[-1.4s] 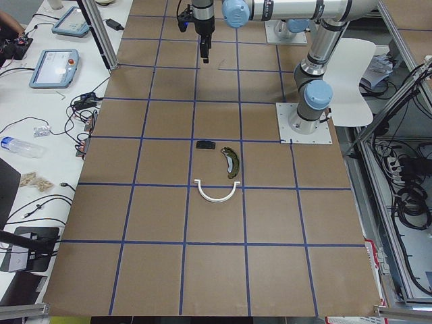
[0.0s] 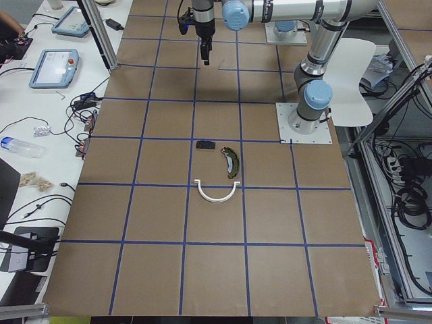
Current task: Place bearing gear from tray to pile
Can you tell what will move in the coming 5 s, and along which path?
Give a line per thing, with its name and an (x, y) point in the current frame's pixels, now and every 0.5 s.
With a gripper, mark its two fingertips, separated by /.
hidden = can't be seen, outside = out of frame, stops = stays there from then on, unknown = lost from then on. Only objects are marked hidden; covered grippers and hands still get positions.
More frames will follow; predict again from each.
robot's right gripper: outside outside outside outside outside outside outside outside outside (196, 14)/(196, 12) (203, 46)/(203, 43)

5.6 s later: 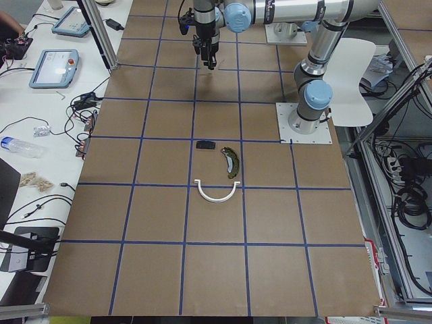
small black bearing gear: (211, 70) (211, 72) (211, 72) (211, 72) (211, 72) (211, 72) hidden hidden hidden (203, 80) (197, 107)
robot's left gripper: (207, 66)/(209, 53) (205, 67)/(207, 53) (200, 67)/(202, 54) (201, 62)/(203, 50) (208, 70)/(208, 59) (211, 75)/(212, 63) (211, 77)/(212, 66) (210, 76)/(211, 70) (209, 74)/(209, 71) (200, 76)/(201, 73) (188, 98)/(189, 95)
robot's right gripper: (213, 69)/(212, 66) (207, 59)/(203, 49) (199, 12)/(194, 3) outside outside outside outside outside outside stops

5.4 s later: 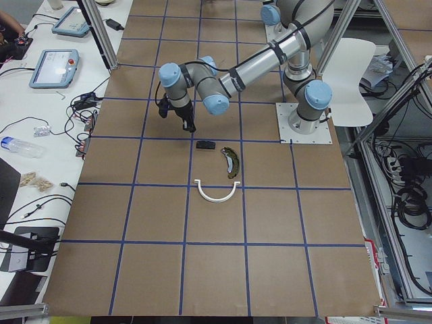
small black bearing gear: (192, 131) (201, 145) (209, 157) stops
small black bearing gear: hidden hidden hidden hidden (190, 34) (197, 56) hidden (204, 77) stops
robot's left gripper: (193, 132)/(193, 128) (204, 153)/(204, 149) (209, 158)/(209, 153) (210, 159)/(210, 155) (208, 161)/(209, 149) (199, 155)/(200, 137) (189, 130)/(192, 114) (186, 104)/(188, 89) (190, 76)/(192, 64) (198, 74)/(201, 63) (203, 78)/(204, 67)
robot's right gripper: outside outside outside (191, 1)/outside (190, 36)/(189, 33) (203, 66)/(202, 63) (207, 74)/(207, 69) (193, 44)/(194, 35) (191, 7)/outside outside outside

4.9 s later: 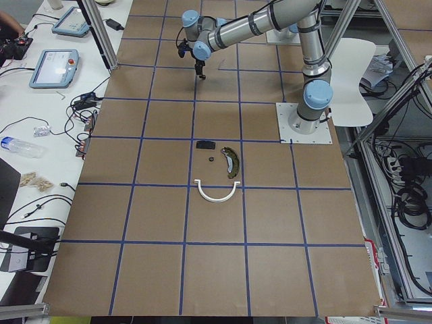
small black bearing gear: (204, 77) (204, 77) (204, 77) (204, 77) (200, 78) (195, 78) (190, 86) (187, 114) (196, 143) (200, 151) (204, 160)
robot's left gripper: (202, 78)/(204, 67) (205, 80)/(206, 69) (205, 80)/(206, 71) (204, 80)/(205, 73) (205, 79)/(205, 75) (202, 77)/(202, 74) (190, 86)/(190, 82) (187, 116)/(188, 112) (201, 147)/(201, 142) (205, 159)/(206, 154) (208, 164)/(208, 159)

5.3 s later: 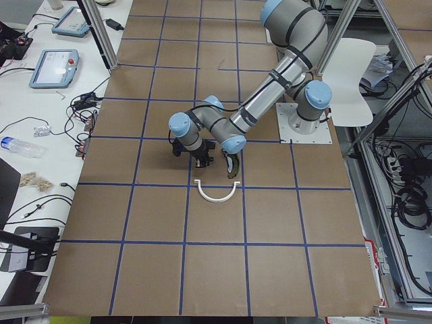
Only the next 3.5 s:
robot's left gripper: (208, 165)/(209, 160) (210, 165)/(210, 160) (210, 167)/(211, 158) (204, 161)/(206, 148) (187, 124)/(190, 107) (182, 80)/(187, 65) (192, 56)/(195, 42) (203, 56)/(207, 42)

